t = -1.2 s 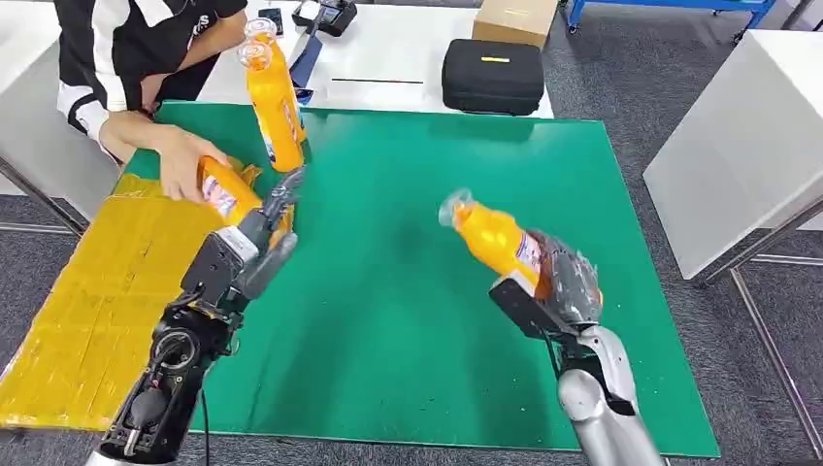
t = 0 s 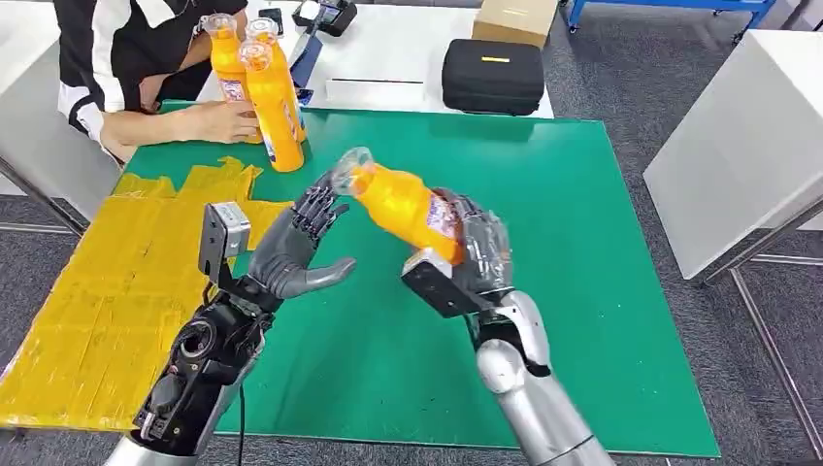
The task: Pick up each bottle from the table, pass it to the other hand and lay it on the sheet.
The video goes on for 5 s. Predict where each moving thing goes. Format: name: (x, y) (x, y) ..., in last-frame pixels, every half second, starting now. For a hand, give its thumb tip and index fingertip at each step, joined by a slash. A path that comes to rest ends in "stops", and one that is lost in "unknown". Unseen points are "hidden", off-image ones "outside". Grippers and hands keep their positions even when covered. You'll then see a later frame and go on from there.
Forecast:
orange drink bottle: (415, 214) (374, 224) (332, 234) (321, 236) (310, 232) (275, 234) (228, 239) (191, 250) (200, 260) (214, 249) (212, 252)
left robot hand: (354, 263)/(338, 176) (350, 259)/(343, 176) (347, 254)/(348, 175) (345, 251)/(341, 192) (332, 234)/(318, 191) (302, 229)/(290, 193) (268, 241)/(260, 203) (240, 256)/(236, 217) (240, 269)/(233, 230) (240, 261)/(224, 213) (234, 257)/(212, 198)
right robot hand: (419, 245)/(437, 191) (382, 255)/(395, 199) (346, 266)/(353, 208) (336, 269)/(345, 209) (347, 271)/(379, 186) (383, 264)/(443, 170) (429, 250)/(515, 167) (462, 240)/(567, 161) (449, 246)/(541, 151) (443, 250)/(527, 156) (445, 250)/(529, 157)
human hand on the left: (253, 107)/(261, 124) (218, 100)/(228, 119) (183, 93)/(196, 114) (200, 74)/(214, 89) (227, 80)/(242, 91) (231, 89)/(248, 100) stops

